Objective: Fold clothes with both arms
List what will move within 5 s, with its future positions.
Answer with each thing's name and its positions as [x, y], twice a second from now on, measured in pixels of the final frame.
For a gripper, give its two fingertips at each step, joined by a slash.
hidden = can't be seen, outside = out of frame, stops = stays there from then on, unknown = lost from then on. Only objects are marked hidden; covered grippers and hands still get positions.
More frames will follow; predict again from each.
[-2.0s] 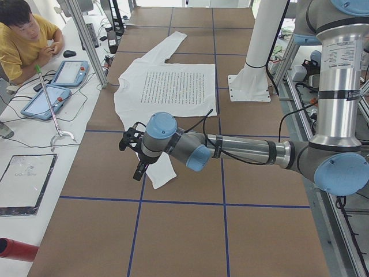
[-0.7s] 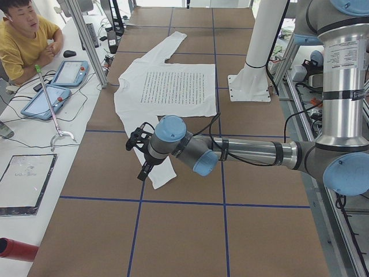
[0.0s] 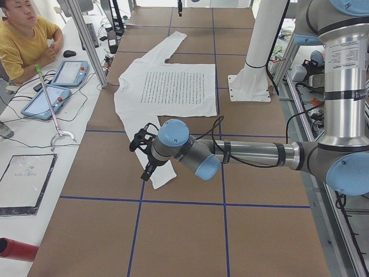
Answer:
robot's left gripper: [146, 175]/[156, 157] [150, 172]/[159, 154] [150, 171]/[159, 153] [150, 171]/[159, 152] [150, 170]/[159, 152] [150, 169]/[159, 151] [150, 169]/[159, 150] [151, 168]/[160, 149] [150, 166]/[160, 148] [151, 166]/[161, 148] [153, 167]/[164, 149]
robot's right gripper: [179, 19]/[179, 16] [176, 27]/[175, 24] [178, 31]/[177, 28] [177, 33]/[176, 30] [176, 34]/[176, 31] [177, 34]/[177, 32] [176, 33]/[176, 33] [173, 28]/[173, 28] [169, 34]/[169, 34] [158, 58]/[158, 58] [159, 87]/[160, 87]

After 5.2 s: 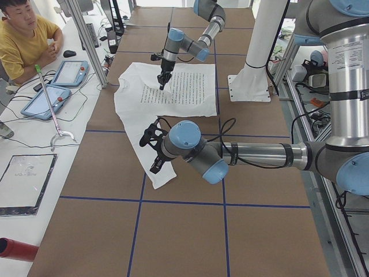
robot's left gripper: [154, 167]/[164, 149] [154, 167]/[164, 149] [154, 168]/[164, 150] [147, 169]/[157, 152] [142, 180]/[151, 163] [151, 179]/[158, 165] [151, 186]/[157, 173] [154, 189]/[159, 176] [156, 188]/[161, 177] [157, 184]/[159, 179] [158, 162]/[159, 162]
robot's right gripper: [161, 91]/[162, 91] [163, 95]/[163, 95] [160, 96]/[161, 96] [156, 91]/[163, 90] [162, 69]/[169, 70] [165, 55]/[171, 56] [166, 55]/[172, 56] stops

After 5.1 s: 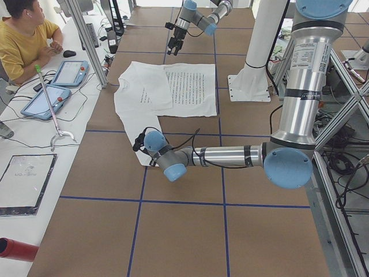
white long-sleeved printed shirt: [161, 98] [162, 95] [164, 92] stops
robot's left gripper: [158, 158]/[159, 158] [157, 109]/[157, 109] [169, 67]/[169, 66] [177, 57]/[177, 57] [179, 60]/[179, 60] [178, 61]/[177, 53] [180, 70]/[180, 58] [175, 82]/[178, 69] [176, 87]/[178, 74] [179, 88]/[180, 75] [179, 89]/[180, 76]
robot's right gripper: [169, 56]/[175, 57] [174, 48]/[178, 47] [176, 37]/[179, 35] [178, 35]/[180, 33] [178, 35]/[180, 32] [178, 36]/[180, 33] [185, 46]/[188, 44] [200, 61]/[203, 59] [206, 65]/[210, 62] [209, 66]/[213, 63] [211, 67]/[215, 64]

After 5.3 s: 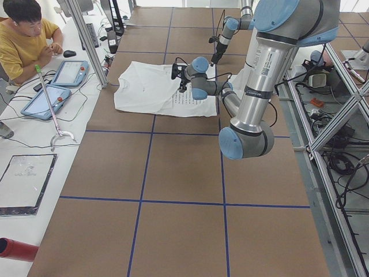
robot's left gripper: [179, 89]/[180, 76] [179, 90]/[180, 76] [179, 89]/[180, 76] [179, 90]/[180, 76] [182, 90]/[182, 77] [196, 103]/[194, 91] [209, 113]/[206, 102] [214, 115]/[211, 105] [216, 117]/[213, 108] [217, 117]/[214, 111] [215, 114]/[215, 114]

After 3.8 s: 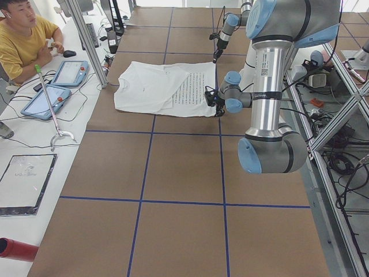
white long-sleeved printed shirt: [165, 89] [165, 89] [165, 89] [165, 89] [170, 87] [174, 85] [169, 86] [164, 87] [160, 87] [157, 87] [155, 87]
robot's left gripper: [216, 116]/[213, 107] [217, 118]/[214, 110] [216, 115]/[215, 113] [216, 111]/[216, 110] [225, 103]/[225, 103] [228, 96]/[228, 96] [213, 91]/[213, 91] [184, 88]/[184, 88] [161, 91]/[161, 91] [147, 94]/[147, 94] [137, 101]/[137, 101]
robot's right gripper: [214, 64]/[214, 63] [214, 64]/[214, 63] [214, 64]/[214, 64] [214, 63]/[214, 63] [218, 60]/[218, 60] [220, 57]/[220, 57] [211, 53]/[211, 53] [190, 52]/[190, 52] [173, 47]/[174, 47] [163, 49]/[163, 49] [152, 55]/[152, 55]

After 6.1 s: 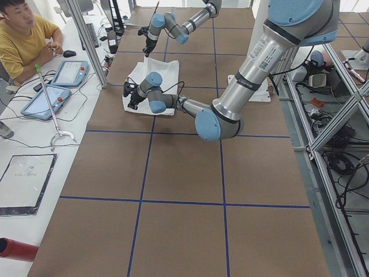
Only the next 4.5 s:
white long-sleeved printed shirt: [152, 88] [152, 88] [152, 88] [152, 88] [152, 88] [152, 88] [152, 88] [160, 86] [176, 81] [192, 76]
robot's left gripper: [129, 106]/[129, 106] [128, 108]/[128, 105] [127, 110]/[127, 105] [127, 111]/[127, 107] [127, 112]/[127, 107] [127, 112]/[127, 107] [127, 112]/[127, 107] [127, 112]/[127, 108] [128, 106]/[128, 101] [141, 94]/[141, 89]
robot's right gripper: [147, 58]/[147, 57] [145, 59]/[148, 57] [157, 59]/[162, 57] [172, 62]/[178, 61] [175, 63]/[180, 61] [176, 63]/[181, 61] [177, 63]/[179, 62] [179, 62]/[179, 62] [203, 61]/[203, 60] [233, 61]/[233, 60]

